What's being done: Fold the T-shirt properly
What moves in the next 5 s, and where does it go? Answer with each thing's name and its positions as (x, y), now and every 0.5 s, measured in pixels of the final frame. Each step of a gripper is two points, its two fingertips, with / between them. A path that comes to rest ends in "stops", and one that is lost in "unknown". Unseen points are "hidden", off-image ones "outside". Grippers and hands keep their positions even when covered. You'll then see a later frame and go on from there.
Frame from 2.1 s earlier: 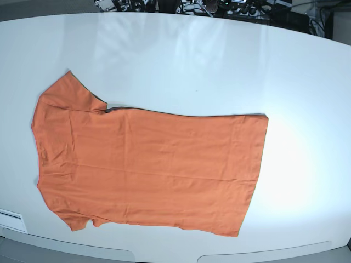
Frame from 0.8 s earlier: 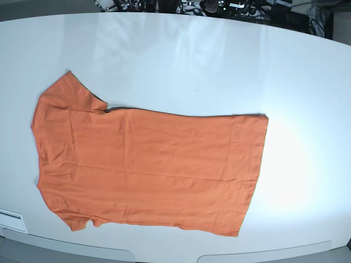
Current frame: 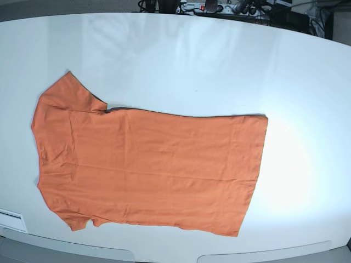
orange T-shirt: (143, 163) (143, 163) (143, 163) (143, 163) (143, 163) (143, 163) (142, 163) (141, 161) (140, 137) (138, 110) (135, 110)
robot's left gripper: outside (243, 13)/(243, 13) (253, 75)/(252, 74) (278, 126)/(268, 105) (253, 130)/(250, 110) (247, 119)/(247, 118) (246, 119)/(245, 119) (242, 110)/(242, 109) (246, 89)/(246, 88) (250, 58)/(250, 57) (243, 74)/(243, 73)
robot's right gripper: outside outside (93, 42)/(93, 42) (101, 81)/(100, 82) (100, 79)/(90, 87) (83, 83)/(67, 93) (79, 76)/(63, 86) (59, 84)/(58, 84) (51, 54)/(50, 54) (41, 18)/(40, 19) (34, 53)/(34, 54)

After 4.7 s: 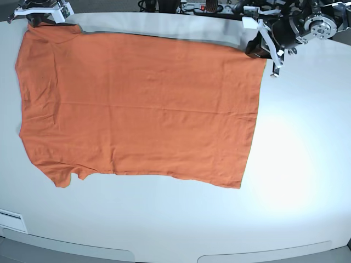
orange T-shirt: (136, 104) (134, 115) (133, 122) (133, 125) (133, 127) (133, 128) (133, 128) (133, 128) (133, 110) (135, 82) (135, 70)
robot's left gripper: (246, 56)/(246, 56) (237, 89)/(237, 88) (240, 118)/(240, 117) (234, 125)/(234, 124) (238, 135)/(237, 134) (243, 147)/(237, 136) (236, 136)/(235, 136) (224, 116)/(224, 116) (224, 88)/(224, 88) (235, 62)/(235, 62) (240, 60)/(240, 60)
robot's right gripper: (35, 23)/(34, 24) (44, 75)/(43, 75) (41, 94)/(40, 95) (49, 110)/(48, 111) (43, 117)/(42, 117) (47, 122)/(29, 129) (46, 111)/(45, 112) (52, 97)/(51, 97) (52, 72)/(51, 72) (51, 33)/(50, 33) (43, 29)/(42, 29)

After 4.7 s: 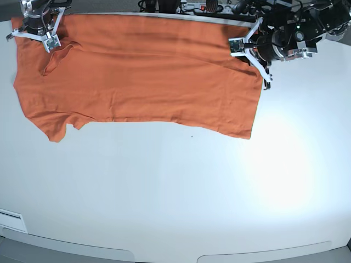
robot's left gripper: (237, 56)/(237, 56) (239, 60)/(239, 60) (233, 96)/(233, 95) (270, 156)/(270, 156) (275, 142)/(262, 142) (245, 132)/(233, 128) (234, 125)/(224, 119) (233, 125)/(233, 125) stops
robot's right gripper: (49, 27)/(48, 28) (39, 34)/(38, 35) (33, 56)/(33, 56) (34, 65)/(33, 65) (35, 66)/(34, 67) (35, 70)/(34, 70) (35, 72)/(34, 72) (47, 109)/(40, 112) (41, 140)/(30, 140) (57, 131)/(49, 129) (54, 132)/(53, 131)

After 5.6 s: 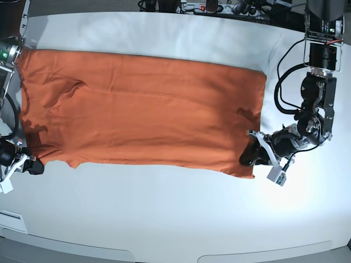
orange T-shirt: (140, 112) (139, 102) (138, 97) (138, 92) (137, 89) (137, 88) (137, 88) (143, 91) (138, 94) (136, 95) (136, 101)
robot's left gripper: (243, 163)/(243, 163) (231, 138)/(231, 137) (232, 130)/(231, 130) (237, 117)/(237, 116) (251, 106)/(251, 105) (254, 113)/(248, 98) (255, 112)/(249, 97) (270, 128)/(260, 114) (283, 119)/(275, 108) (251, 93)/(250, 93) (238, 92)/(238, 91)
robot's right gripper: (42, 174)/(41, 174) (50, 144)/(49, 145) (48, 135)/(46, 136) (45, 131)/(44, 131) (39, 121)/(38, 121) (49, 116)/(39, 121) (53, 113)/(53, 113) (62, 103)/(61, 104) (53, 109)/(52, 109) stops

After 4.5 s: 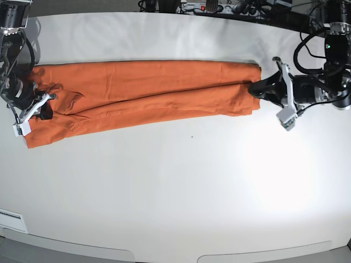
orange T-shirt: (136, 95) (136, 101) (136, 107) (136, 107) (136, 107) (136, 107) (133, 107) (123, 107) (105, 107) (97, 107) (92, 107)
robot's left gripper: (251, 93)/(250, 93) (238, 92)/(238, 91) (244, 105)/(244, 105) (284, 138)/(274, 131) (271, 110)/(260, 109) (242, 111)/(231, 109) (233, 118)/(232, 117) (207, 117)/(206, 117) (164, 111)/(163, 110) (133, 111)/(132, 110) (117, 119)/(106, 104)

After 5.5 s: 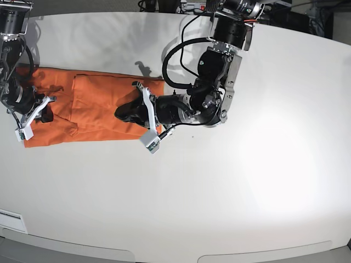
orange T-shirt: (92, 107) (92, 107) (93, 109) (93, 109) (94, 109) (92, 109) (89, 106) (84, 111) (80, 116) (100, 118) (121, 119)
robot's left gripper: (117, 117)/(117, 116) (129, 108)/(128, 108) (144, 114)/(144, 114) (144, 116)/(144, 115) (144, 115)/(143, 114) (143, 114)/(143, 114) (132, 120)/(125, 111) (157, 139)/(146, 128) (186, 141)/(175, 132) (186, 136)/(174, 127) (185, 135)/(174, 126)
robot's right gripper: (56, 112)/(55, 112) (58, 122)/(50, 124) (23, 123)/(11, 121) (36, 102)/(30, 98) (50, 109)/(45, 105) (49, 111)/(49, 110) (40, 112)/(39, 112) (18, 141)/(16, 141) (63, 140)/(61, 141) (126, 117)/(125, 117) (174, 109)/(158, 124)

